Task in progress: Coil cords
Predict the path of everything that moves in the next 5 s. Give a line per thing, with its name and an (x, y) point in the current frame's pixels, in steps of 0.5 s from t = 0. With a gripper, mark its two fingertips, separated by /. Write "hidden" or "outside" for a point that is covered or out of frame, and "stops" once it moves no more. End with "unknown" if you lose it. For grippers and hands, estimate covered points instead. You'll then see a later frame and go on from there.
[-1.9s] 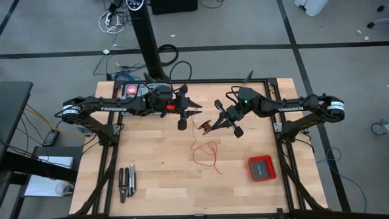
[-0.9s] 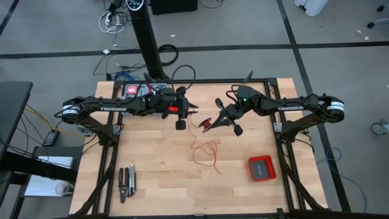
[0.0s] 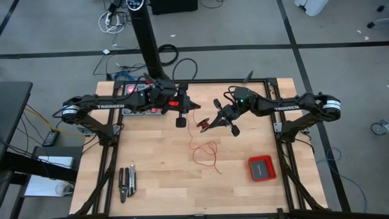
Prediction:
red wire spool: (204, 125) (197, 130) (196, 128) (198, 119) (198, 121) (197, 128) (200, 129) (204, 129) (207, 125) stops
robot's left gripper: (200, 107)/(200, 107) (203, 107)/(203, 107) (206, 107)/(206, 107) (204, 103)/(204, 103) (204, 95)/(204, 95) (207, 99)/(207, 99) (206, 103)/(206, 103) (207, 111)/(207, 111) (205, 121)/(205, 121) (209, 121)/(209, 121) (207, 126)/(207, 126)
robot's right gripper: (210, 127)/(210, 127) (203, 132)/(203, 132) (202, 131)/(202, 131) (205, 123)/(205, 123) (202, 125)/(202, 125) (202, 130)/(202, 130) (205, 130)/(205, 130) (209, 133)/(209, 133) (213, 127)/(213, 127) (210, 126)/(210, 126) (209, 125)/(209, 124)

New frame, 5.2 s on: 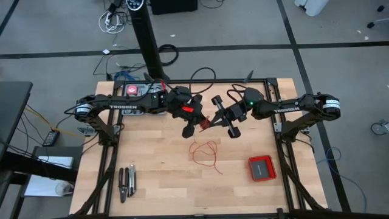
red wire spool: (205, 124) (204, 122) (203, 119) (202, 117) (202, 114) (202, 113) (205, 116) (208, 118) (211, 120) (213, 116) (214, 112)
robot's left gripper: (209, 124)/(209, 124) (209, 123)/(209, 123) (206, 119)/(206, 119) (197, 121)/(197, 121) (197, 118)/(197, 119) (196, 116)/(196, 119) (193, 111)/(193, 114) (196, 110)/(196, 114) (204, 111)/(204, 115) (207, 110)/(207, 114) (205, 106)/(205, 110)
robot's right gripper: (208, 126)/(208, 126) (207, 124)/(207, 124) (206, 121)/(206, 121) (205, 117)/(205, 117) (204, 115)/(204, 115) (205, 117)/(205, 117) (207, 119)/(207, 118) (210, 117)/(210, 117) (216, 122)/(216, 122) (219, 117)/(219, 117) (218, 118)/(218, 118)

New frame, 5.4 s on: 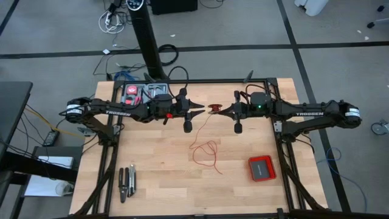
red wire spool: (215, 109) (215, 109) (215, 106) (212, 108) (208, 110) (208, 109) (207, 109) (203, 112) (199, 115) (200, 115) (202, 115)
robot's left gripper: (204, 106)/(205, 110) (202, 108)/(203, 111) (202, 108)/(202, 111) (203, 110)/(203, 113) (202, 112)/(202, 115) (203, 112)/(203, 112) (203, 111)/(203, 111) (195, 112)/(195, 112) (192, 118)/(192, 118) (192, 118)/(192, 118) (197, 118)/(197, 118)
robot's right gripper: (219, 113)/(219, 113) (219, 112)/(219, 112) (219, 111)/(219, 111) (215, 113)/(215, 113) (211, 114)/(211, 114) (211, 114)/(211, 114) (211, 118)/(211, 114) (222, 122)/(221, 116) (212, 124)/(211, 119) (205, 125)/(204, 121) (204, 126)/(203, 122)

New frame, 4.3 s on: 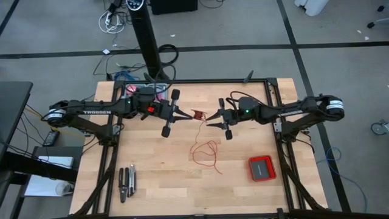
red wire spool: (199, 115) (201, 115) (203, 115) (202, 119) (202, 124) (205, 127) (207, 132) (204, 129) (205, 126) (204, 120) (202, 119)
robot's left gripper: (192, 118)/(192, 118) (195, 117)/(195, 117) (197, 118)/(197, 118) (195, 124)/(195, 124) (194, 126)/(194, 126) (200, 128)/(200, 128) (199, 136)/(199, 136) (197, 130)/(197, 130) (199, 127)/(199, 127) (198, 121)/(198, 121) (196, 124)/(196, 124)
robot's right gripper: (207, 125)/(206, 121) (204, 125)/(203, 121) (204, 126)/(203, 123) (203, 124)/(203, 124) (198, 121)/(198, 121) (197, 114)/(197, 114) (199, 116)/(199, 116) (199, 122)/(199, 122) (199, 122)/(199, 122) (207, 114)/(207, 114) (207, 120)/(207, 120)

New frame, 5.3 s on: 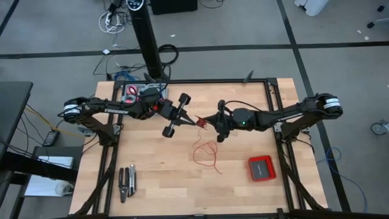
red wire spool: (201, 123) (199, 128) (198, 130) (198, 130) (197, 128) (197, 125) (197, 125) (199, 124) (202, 121) (203, 118) (204, 116)
robot's left gripper: (195, 124)/(195, 124) (193, 129)/(193, 129) (191, 131)/(191, 131) (191, 131)/(191, 131) (190, 129)/(190, 129) (190, 129)/(190, 129) (190, 128)/(190, 128) (191, 127)/(191, 127) (195, 123)/(195, 123) (197, 120)/(197, 120) (198, 119)/(198, 119)
robot's right gripper: (203, 120)/(203, 120) (196, 111)/(196, 111) (194, 119)/(194, 119) (193, 124)/(193, 124) (189, 119)/(189, 119) (189, 115)/(189, 115) (193, 119)/(193, 117) (216, 123)/(216, 119) (215, 115)/(215, 111) (208, 112)/(208, 108) (203, 113)/(203, 109)

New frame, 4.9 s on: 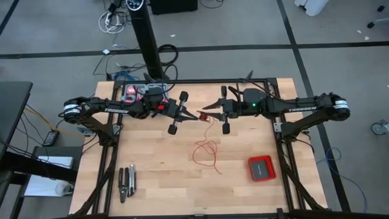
red wire spool: (204, 116) (204, 116) (204, 115) (204, 115) (204, 116) (204, 114) (205, 112) (206, 109) (205, 102) stops
robot's left gripper: (198, 119)/(198, 119) (198, 119)/(198, 119) (199, 118)/(199, 118) (199, 118)/(199, 118) (199, 119)/(199, 119) (199, 119)/(199, 119) (200, 115)/(199, 117) (197, 106)/(197, 111) (200, 106)/(200, 111) (206, 109)/(206, 114) (207, 109)/(207, 114)
robot's right gripper: (203, 113)/(203, 109) (202, 111)/(202, 108) (202, 113)/(202, 109) (202, 112)/(202, 108) (203, 111)/(203, 108) (203, 109)/(203, 108) (204, 107)/(204, 107) (205, 105)/(205, 105) (206, 98)/(206, 98) stops

